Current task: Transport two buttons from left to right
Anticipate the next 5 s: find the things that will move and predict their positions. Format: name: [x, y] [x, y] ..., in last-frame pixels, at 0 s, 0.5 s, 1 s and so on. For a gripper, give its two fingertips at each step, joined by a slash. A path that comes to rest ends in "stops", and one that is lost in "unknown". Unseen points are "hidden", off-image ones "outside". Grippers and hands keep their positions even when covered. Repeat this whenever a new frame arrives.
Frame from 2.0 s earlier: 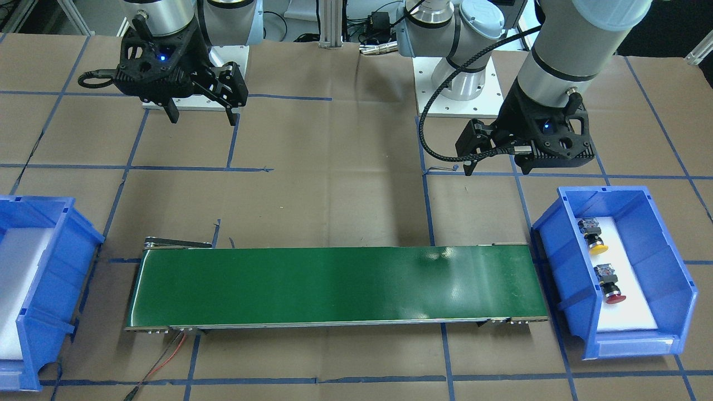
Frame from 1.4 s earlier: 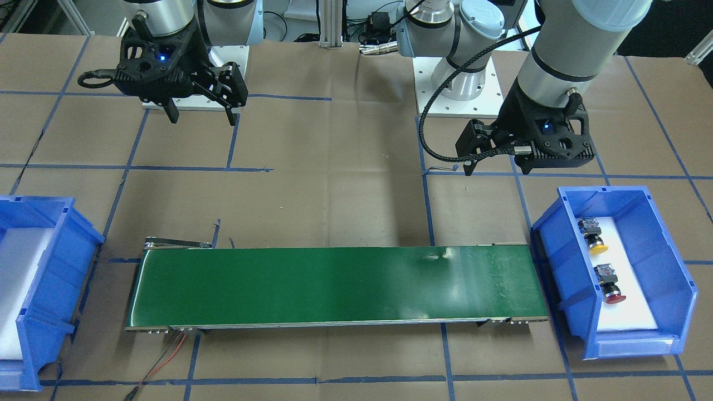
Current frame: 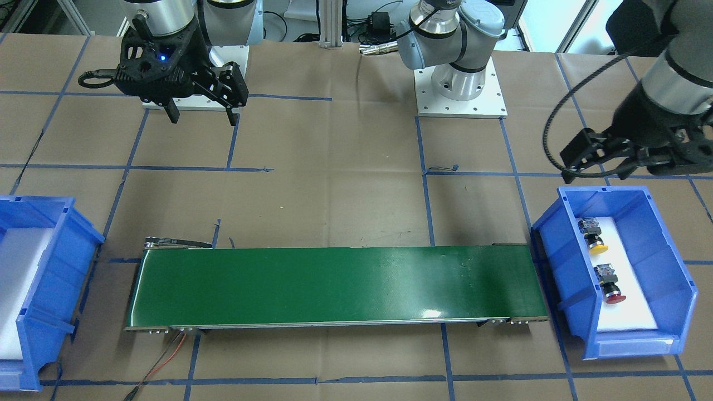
yellow push button: [593, 235] [593, 235] [593, 235] [593, 235] [593, 235] [593, 235] [593, 235] [593, 235] [599, 233] [629, 223] [620, 230]
robot's left gripper: [614, 176]/[565, 179] [682, 171]/[639, 175] [673, 186]/[632, 186] [648, 207]/[609, 207] [624, 223]/[586, 222] [613, 233]/[577, 232] [603, 235]/[568, 234] [598, 233]/[569, 233] [595, 234]/[580, 234] [623, 225]/[606, 226] [668, 213]/[650, 214]

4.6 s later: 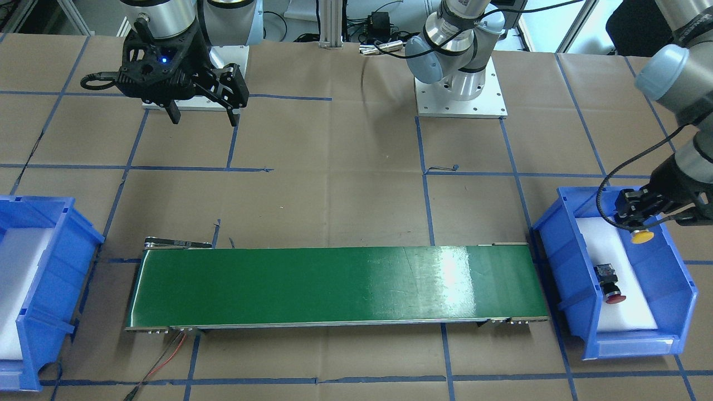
yellow push button: [636, 221] [615, 233] [594, 245] [564, 258] [525, 270] [485, 283] [474, 283] [465, 283] [456, 283] [445, 283] [434, 283]
robot's left gripper: [632, 221]/[615, 222] [672, 214]/[653, 214] [626, 239]/[606, 239] [548, 254]/[528, 254] [500, 275]/[481, 275] [489, 276]/[471, 276] [503, 274]/[465, 274] [533, 259]/[486, 259] [560, 238]/[509, 238] [624, 236]/[575, 236] [674, 232]/[627, 231]

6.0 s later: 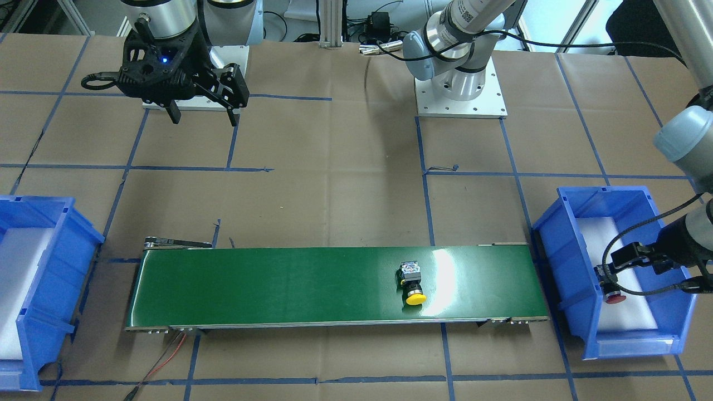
yellow push button: [412, 283] [400, 284] [389, 284] [378, 284] [367, 284] [355, 285] [343, 285] [331, 285] [320, 285] [308, 286] [296, 286]
red push button: [609, 284] [609, 284] [610, 284] [613, 283] [628, 276] [658, 245] [620, 242] [581, 240] [545, 241] [527, 254] [510, 267]
robot's left gripper: [653, 270]/[612, 269] [629, 272]/[590, 272] [626, 280]/[588, 280] [621, 283]/[596, 284] [628, 278]/[611, 279] [658, 249]/[640, 249] [646, 235]/[626, 234] [591, 233]/[571, 231] [550, 240]/[530, 239] [519, 260]/[501, 258] [511, 269]/[493, 267]
robot's right gripper: [234, 124]/[181, 121] [234, 124]/[181, 121] [234, 124]/[181, 121] [234, 124]/[181, 121] [234, 125]/[181, 123] [233, 126]/[180, 123] [234, 130]/[181, 127] [224, 166]/[171, 162] [221, 213]/[169, 208] [224, 231]/[173, 226] [230, 246]/[180, 241]

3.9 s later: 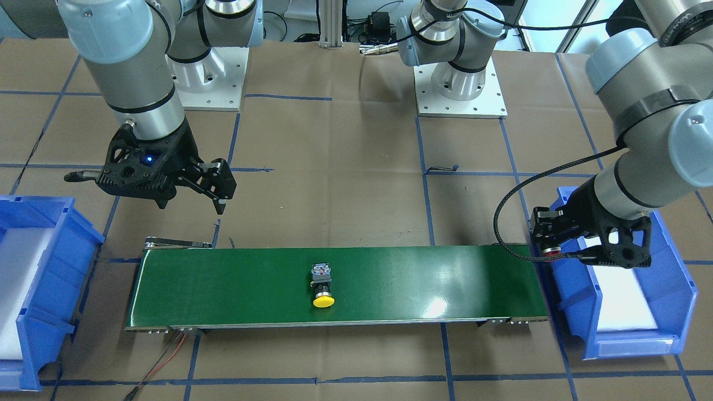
yellow push button: [322, 285] [310, 286] [298, 286] [286, 286] [275, 286] [263, 286] [251, 287] [239, 287] [228, 287] [222, 285] [188, 281]
red push button: [548, 238] [530, 252] [513, 265] [499, 273] [491, 275] [482, 277] [472, 278] [461, 278] [450, 278] [439, 278] [428, 279]
robot's left gripper: [556, 238]/[536, 237] [523, 257]/[504, 255] [512, 268]/[494, 266] [513, 272]/[495, 270] [548, 276]/[502, 271] [567, 246]/[516, 242] [544, 186]/[492, 184] [526, 167]/[475, 165] stops
robot's right gripper: [220, 208]/[168, 203] [223, 227]/[173, 221] [228, 245]/[178, 240] [245, 254]/[197, 252] [246, 271]/[199, 268] [242, 282]/[196, 277] [249, 286]/[204, 282] [253, 288]/[210, 285] [252, 291]/[213, 287] [239, 290]/[210, 287] [218, 280]/[198, 278]

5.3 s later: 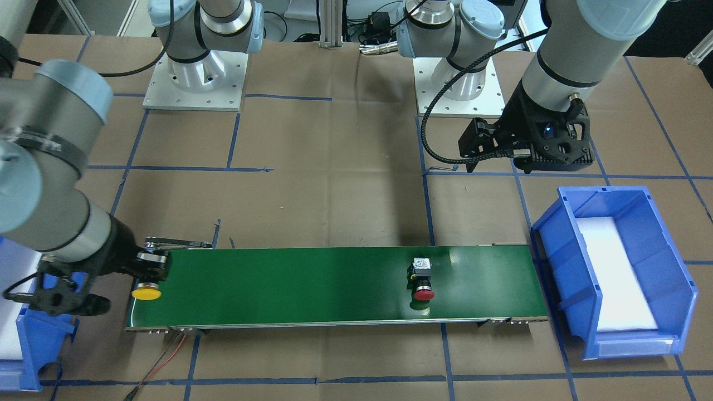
yellow push button: [149, 276] [19, 259] [3, 253] [7, 250] [24, 250] [34, 251] stops
red push button: [421, 280] [410, 280] [398, 280] [387, 280] [377, 280] [367, 280] [357, 281] [346, 281] [335, 281] [324, 281] [314, 282]
robot's right gripper: [162, 275]/[141, 272] [28, 258]/[4, 257] outside [18, 251]/outside [40, 252]/[22, 251] [48, 252]/[28, 251] [48, 255]/[5, 253] [18, 236]/outside [34, 226]/outside [145, 230]/[86, 228] [203, 225]/[147, 223]

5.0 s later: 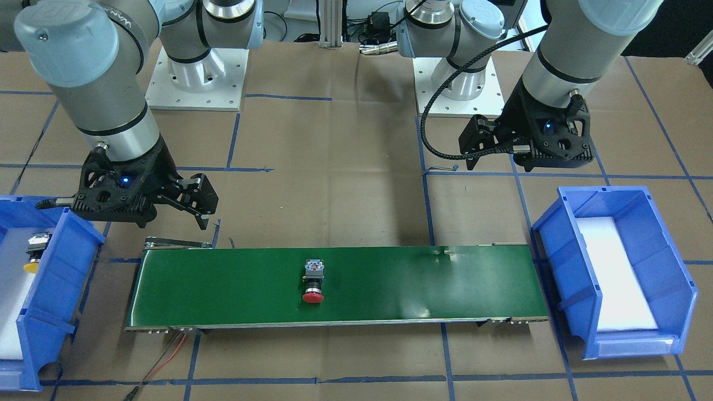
red push button: [313, 282] [302, 282] [291, 282] [281, 282] [271, 282] [262, 283] [252, 283] [243, 283] [219, 278] [178, 268] hidden
robot's right gripper: [204, 225]/[149, 224] [220, 241]/[168, 242] [228, 257]/[178, 257] [233, 264]/[184, 264] [239, 270]/[192, 271] [257, 279]/[211, 278] [262, 283]/[217, 281] [262, 284]/[219, 283] [248, 274]/[228, 273] [183, 269]/[160, 268] [15, 278]/outside

